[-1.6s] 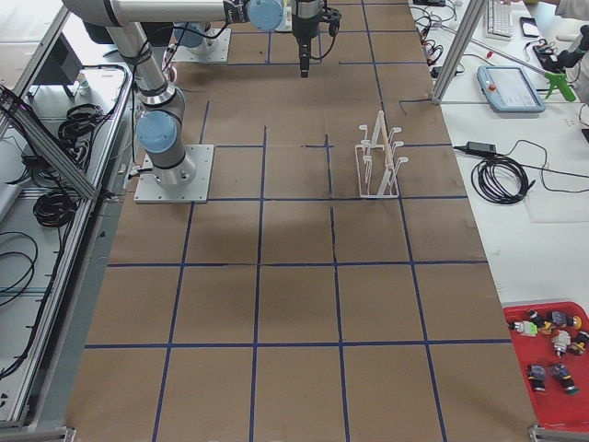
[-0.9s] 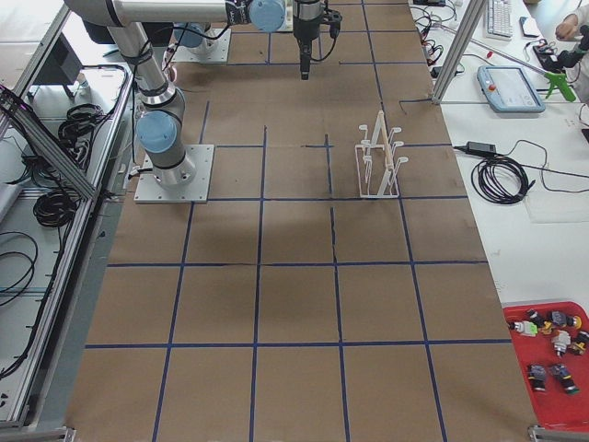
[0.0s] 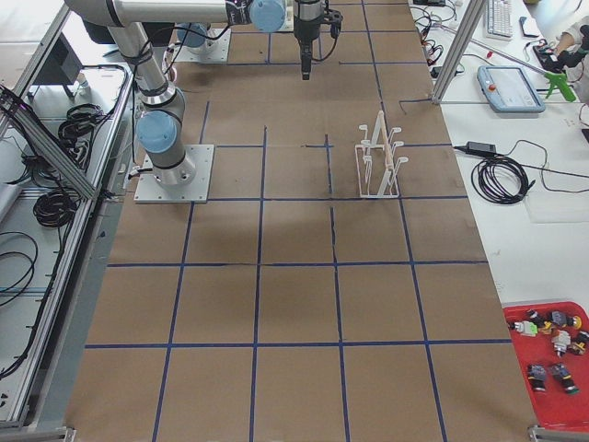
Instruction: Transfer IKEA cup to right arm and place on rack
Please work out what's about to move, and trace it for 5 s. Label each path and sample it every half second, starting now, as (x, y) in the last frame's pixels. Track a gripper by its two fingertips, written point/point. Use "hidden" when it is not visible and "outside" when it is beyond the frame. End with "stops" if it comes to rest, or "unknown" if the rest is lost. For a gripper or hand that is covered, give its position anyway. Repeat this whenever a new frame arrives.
robot's left gripper: outside outside outside outside (305, 3)/(307, 12) (307, 9)/(308, 18) (306, 14)/(307, 23) (308, 17)/(309, 26) (308, 20)/(309, 24) (310, 17)/(310, 17) outside

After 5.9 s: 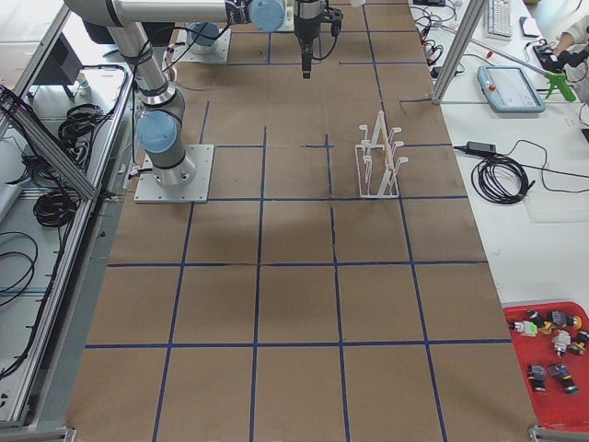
white cup: (357, 0) (360, 6) (364, 13) (359, 23) (354, 29) (351, 32) stops
robot's left gripper: outside outside/(368, 0) (360, 15)/(360, 15) (353, 26)/(353, 26) (344, 31)/(344, 32) stops
robot's right gripper: (307, 60)/(306, 78) (310, 57)/(309, 76) (322, 46)/(321, 68) (331, 35)/(325, 60) (337, 24)/(326, 50) (340, 25)/(329, 50) (342, 32)/(331, 56) (338, 37)/(327, 60) (349, 34)/(338, 57) stops

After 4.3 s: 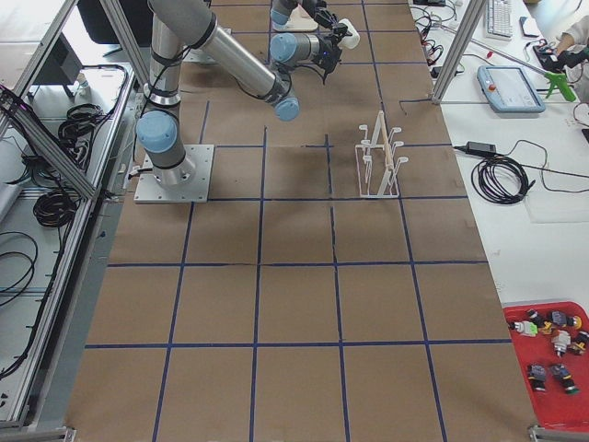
white cup: (348, 34) (348, 35) (349, 36) (349, 37) (349, 37) (349, 37) (349, 37) (355, 41) (363, 48) (376, 59) (393, 76)
robot's left gripper: (341, 34)/(341, 34) (341, 34)/(341, 34) (341, 33)/(341, 33) (341, 33)/(341, 33) (341, 33)/(341, 33) (341, 32)/(341, 32) (342, 31)/(342, 31) (345, 28)/(335, 26) (340, 17)/(329, 15) (339, 3)/(332, 0) outside
robot's right gripper: (351, 36)/(341, 58) (353, 34)/(342, 56) (355, 31)/(344, 52) (356, 29)/(345, 49) (356, 29)/(345, 49) (356, 28)/(345, 47) (355, 30)/(347, 45) (357, 31)/(349, 45) (368, 36)/(360, 52) (385, 57)/(382, 76) (400, 70)/(400, 88)

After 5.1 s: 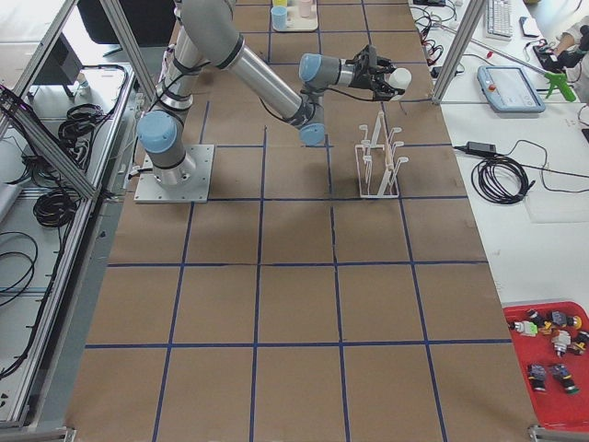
white cup: (399, 81) (401, 93) (404, 104) (406, 115) (404, 118) (401, 123) (398, 132) (396, 138) stops
robot's left gripper: outside outside outside outside outside outside outside/(276, 4) (276, 6)/(276, 15) (277, 12)/(278, 21) (277, 15)/(278, 24) (277, 18)/(277, 24)
robot's right gripper: (403, 73)/(404, 91) (411, 83)/(412, 99) (414, 99)/(415, 113) (413, 106)/(414, 120) (411, 109)/(412, 124) (408, 112)/(409, 126) (407, 109)/(408, 127) (407, 105)/(408, 124) (412, 88)/(414, 107) (408, 66)/(411, 85) (392, 31)/(396, 56)

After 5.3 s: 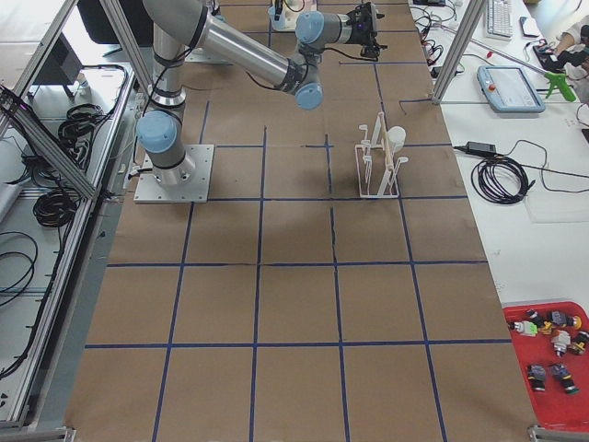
light blue cup: (279, 18) (284, 10) (288, 5) hidden hidden (372, 0) (370, 4) (368, 8) (365, 12) (361, 19) (360, 23)
robot's left gripper: (277, 21)/(277, 22) (285, 7)/(285, 8) outside outside outside outside (370, 3)/(369, 3) (364, 11)/(364, 12) (356, 16)/(355, 16) (351, 20)/(351, 20) (350, 27)/(349, 27)
robot's right gripper: (383, 19)/(386, 47) (376, 11)/(373, 39) (371, 15)/(364, 40) (368, 24)/(360, 48) (363, 28)/(354, 51) (360, 22)/(353, 46) (359, 20)/(352, 44) stops

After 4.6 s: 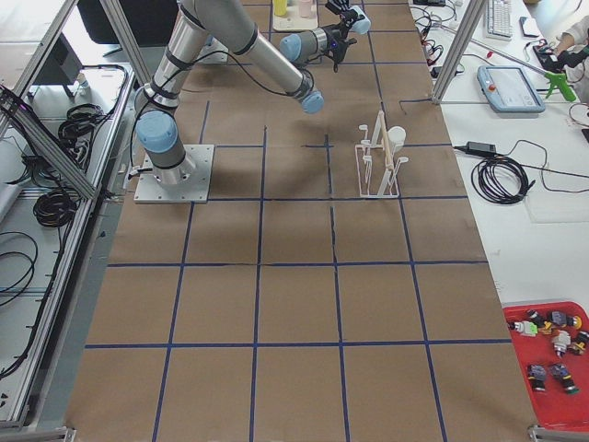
light blue cup: (360, 20) (360, 23) (359, 26) (359, 29) (359, 29) (359, 29) (359, 29) (359, 29) (360, 29) (363, 31) (369, 37)
robot's left gripper: (351, 22)/(350, 22) (350, 27)/(349, 28) (350, 27)/(349, 27) (350, 27)/(349, 27) (350, 27)/(349, 27) (350, 28)/(349, 28) (350, 28)/(349, 28) (350, 28)/(349, 28) (353, 25)/(346, 25) (355, 12)/(343, 12) (349, 1)/(341, 2)
robot's right gripper: (364, 19)/(356, 40) (362, 20)/(355, 41) (363, 21)/(355, 41) (365, 19)/(357, 39) (364, 20)/(357, 39) (364, 18)/(357, 38) (364, 18)/(357, 37) (364, 20)/(359, 35) (364, 21)/(359, 35) (367, 21)/(362, 36) (375, 25)/(369, 40)

